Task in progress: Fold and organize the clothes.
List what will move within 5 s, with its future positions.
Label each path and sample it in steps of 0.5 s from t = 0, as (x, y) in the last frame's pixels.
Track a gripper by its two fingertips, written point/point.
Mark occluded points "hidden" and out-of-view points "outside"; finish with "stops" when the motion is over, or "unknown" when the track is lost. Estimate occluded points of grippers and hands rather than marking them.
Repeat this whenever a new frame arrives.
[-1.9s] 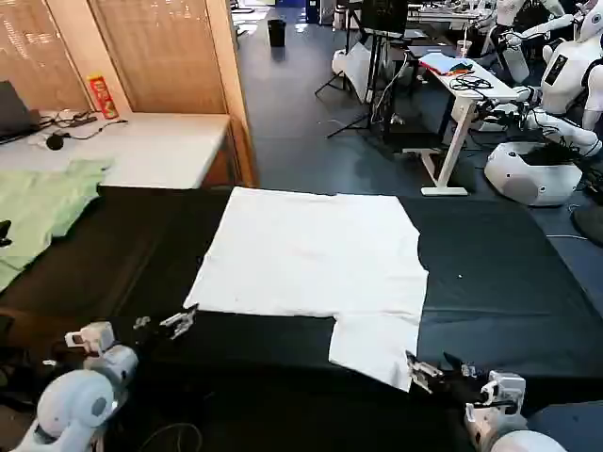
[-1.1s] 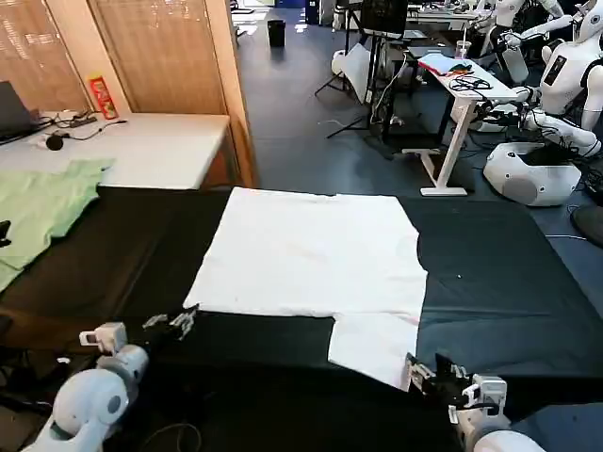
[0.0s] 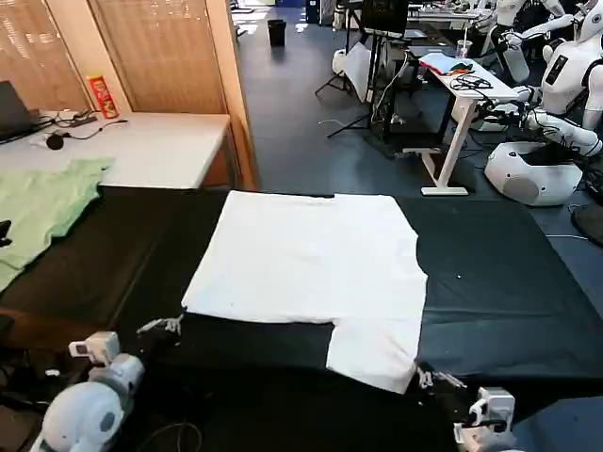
white printed T-shirt: (318, 270) (318, 276) (316, 261) (316, 251) (315, 247) (315, 247) (315, 247) (315, 255) (315, 270) (316, 290) (316, 291)
robot's left gripper: (188, 308)/(188, 308) (189, 296)/(189, 296) (189, 265)/(189, 265) (206, 247)/(206, 247) (197, 240)/(225, 238) (192, 248)/(220, 246) (203, 274)/(214, 273) (207, 282)/(207, 282) (189, 308)/(189, 308) (171, 322)/(204, 326) (165, 292)/(198, 293)
robot's right gripper: (423, 358)/(424, 358) (430, 315)/(431, 315) (432, 268)/(433, 268) (419, 245)/(419, 245) (396, 240)/(423, 239) (410, 274)/(439, 271) (409, 291)/(430, 288) (421, 294)/(423, 294) (436, 329)/(439, 328) (427, 353)/(462, 347) (428, 281)/(463, 276)

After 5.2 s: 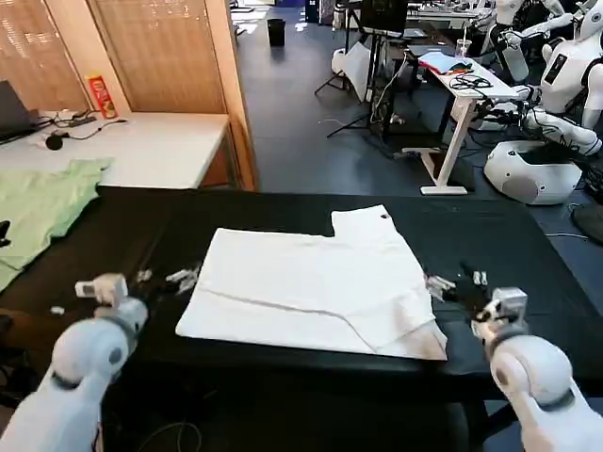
white printed T-shirt: (316, 292) (316, 292) (316, 292) (317, 292) (317, 292) (313, 295) (313, 305) (311, 312) stops
robot's left gripper: (172, 262)/(203, 260) (202, 224)/(228, 223) (217, 228)/(233, 227) (230, 230)/(234, 230) (232, 228)/(234, 228) (211, 227)/(214, 227) (196, 265)/(198, 266) (187, 288)/(201, 291) (179, 298)/(209, 306) (181, 273)/(209, 272) (201, 276)/(204, 276)
robot's right gripper: (423, 247)/(454, 244) (390, 220)/(416, 217) (373, 222)/(398, 219) (383, 226)/(389, 226) (389, 220)/(391, 220) (408, 228)/(411, 228) (417, 274)/(420, 273) (407, 300)/(421, 295) (414, 289)/(445, 281) (410, 268)/(440, 265) (413, 275)/(416, 275)

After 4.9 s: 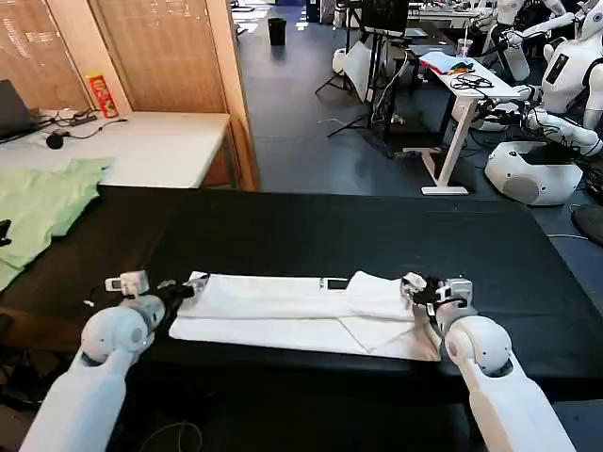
white printed T-shirt: (307, 314) (309, 302) (308, 302) (307, 301) (286, 298) (250, 292) (213, 285) (243, 291) (262, 292) stops
robot's left gripper: (202, 275)/(205, 274) (200, 264)/(201, 264) (188, 246)/(216, 245) (182, 260)/(209, 258) (201, 284)/(209, 284) (205, 284)/(205, 284) (120, 256)/(120, 256) (223, 268)/(223, 268) (297, 273)/(297, 273) (308, 277)/(338, 280) (256, 260)/(286, 264)
robot's right gripper: (412, 274)/(419, 273) (419, 266)/(420, 266) (401, 267)/(430, 264) (406, 265)/(437, 261) (411, 261)/(444, 257) (410, 257)/(443, 254) (410, 263)/(443, 260) (421, 272)/(455, 270) (426, 280)/(460, 278) (413, 281)/(446, 278) (385, 282)/(416, 275)

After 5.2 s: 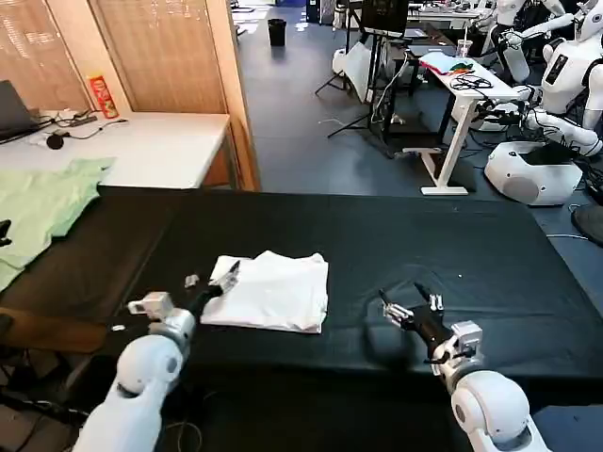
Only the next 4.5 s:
white printed T-shirt: (267, 293) (267, 293) (264, 292) (215, 279) (173, 262) (218, 276) (238, 287) (245, 291) (272, 287) (303, 287)
robot's left gripper: (223, 262)/(251, 261) (206, 273)/(227, 263) (220, 277)/(220, 277) (192, 259)/(192, 259) (124, 218)/(124, 218) (224, 247)/(257, 254) (282, 249)/(315, 259) (244, 249)/(278, 257) (222, 261)/(257, 267) (212, 273)/(245, 278)
robot's right gripper: (383, 285)/(414, 279) (384, 287)/(415, 280) (383, 286)/(415, 279) (383, 287)/(415, 281) (378, 289)/(409, 284) (378, 297)/(409, 292) (345, 304)/(373, 300) (290, 298)/(308, 295) (307, 281)/(317, 280) (366, 277)/(394, 268)

